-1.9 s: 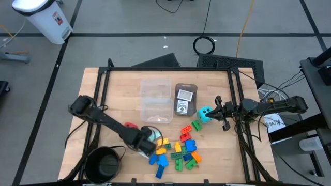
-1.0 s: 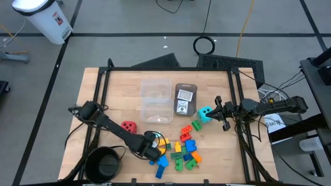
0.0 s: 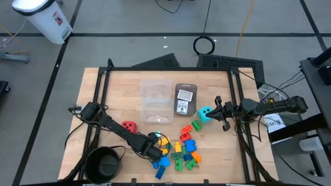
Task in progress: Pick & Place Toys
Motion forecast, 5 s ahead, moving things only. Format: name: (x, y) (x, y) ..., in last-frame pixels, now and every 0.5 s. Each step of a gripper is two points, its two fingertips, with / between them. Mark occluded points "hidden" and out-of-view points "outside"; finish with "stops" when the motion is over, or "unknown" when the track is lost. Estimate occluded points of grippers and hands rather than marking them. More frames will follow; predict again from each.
blue card deck: hidden (157, 136) (175, 130) (178, 127) (180, 124) (180, 122) (184, 111) (184, 99) (185, 97) (185, 103) (185, 105)
robot's left gripper: (145, 146)/(147, 148) (156, 137)/(157, 139) (176, 133)/(177, 135) (177, 129)/(178, 131) (177, 128)/(177, 130) (178, 125)/(179, 128) (175, 114)/(177, 122) (167, 111)/(168, 120) (165, 106)/(166, 113) stops
robot's right gripper: (206, 115)/(206, 115) (206, 114)/(206, 114) (203, 113)/(202, 109) (190, 124)/(188, 116) (180, 130)/(178, 123) (179, 125)/(179, 124) (183, 111)/(183, 110) (189, 94)/(189, 93) (184, 97)/(185, 95) (185, 101)/(189, 93) (192, 116)/(193, 106)

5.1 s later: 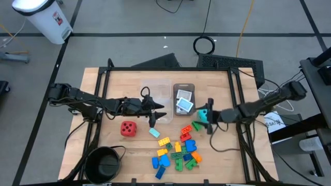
turquoise die: (206, 114) (206, 114) (206, 114) (206, 112) (205, 110) (205, 107) (198, 105) (195, 105) (194, 105) (191, 105) (184, 108)
robot's left gripper: (165, 107)/(167, 114) (165, 107)/(167, 114) (165, 107)/(167, 114) (165, 107)/(167, 113) (165, 107)/(167, 113) (165, 106)/(167, 113) (167, 107)/(167, 117) (166, 97)/(169, 111) (168, 100)/(170, 112) (167, 100)/(169, 114) (173, 101)/(174, 114)
robot's right gripper: (193, 121)/(194, 110) (201, 128)/(201, 115) (209, 122)/(209, 110) (207, 117)/(206, 106) (208, 114)/(208, 108) (207, 110)/(208, 105) (200, 108)/(201, 103) (198, 107)/(199, 103) (198, 107)/(199, 102) (197, 107)/(198, 102) (188, 112)/(188, 107)

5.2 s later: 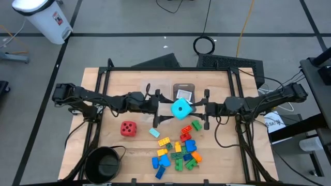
turquoise die: (181, 108) (181, 111) (181, 113) (181, 113) (182, 110) (174, 102) (167, 93) (159, 85) (147, 87) (146, 90) (147, 90)
robot's left gripper: (175, 102)/(174, 116) (179, 106)/(177, 121) (178, 110)/(177, 119) (178, 111)/(177, 120) (178, 109)/(177, 116) (176, 106)/(175, 111) (166, 95)/(167, 97) (155, 85)/(155, 85) (144, 88)/(144, 88) (145, 91)/(146, 93) (146, 90)/(148, 98)

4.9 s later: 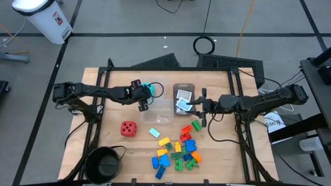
red die: (129, 129) (129, 129) (129, 129) (129, 129) (131, 130) (131, 131) (136, 129) (147, 108) (156, 88) stops
robot's left gripper: (146, 90)/(148, 97) (139, 93)/(143, 102) (126, 114)/(129, 124) (127, 120)/(127, 130) (130, 124)/(130, 133) (130, 125)/(130, 129) (134, 125)/(134, 128) (143, 101)/(143, 104) (155, 87)/(155, 90) (155, 84)/(156, 86) (153, 87)/(153, 89)

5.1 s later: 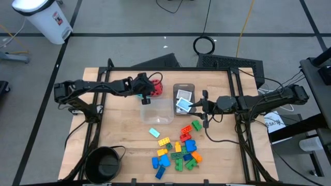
robot's left gripper: (153, 87)/(153, 89) (153, 85)/(155, 94) (155, 79)/(158, 90) (153, 78)/(156, 83) (154, 76)/(155, 77) (158, 86)/(158, 86) (159, 86)/(159, 86) (147, 72)/(148, 74) (119, 73)/(119, 74) (119, 86)/(119, 87) (134, 100)/(134, 102)

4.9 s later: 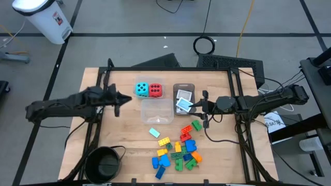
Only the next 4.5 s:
robot's left gripper: (132, 98)/(132, 99) (134, 105)/(134, 107) (132, 106)/(132, 107) (129, 104)/(130, 105) stops
robot's right gripper: (189, 112)/(189, 107) (189, 112)/(189, 107) (189, 112)/(189, 107) (189, 119)/(189, 114) (193, 142)/(190, 132) (198, 132)/(200, 123) (195, 130)/(197, 122) (197, 131)/(198, 126) (198, 134)/(199, 129) (196, 132)/(195, 126)

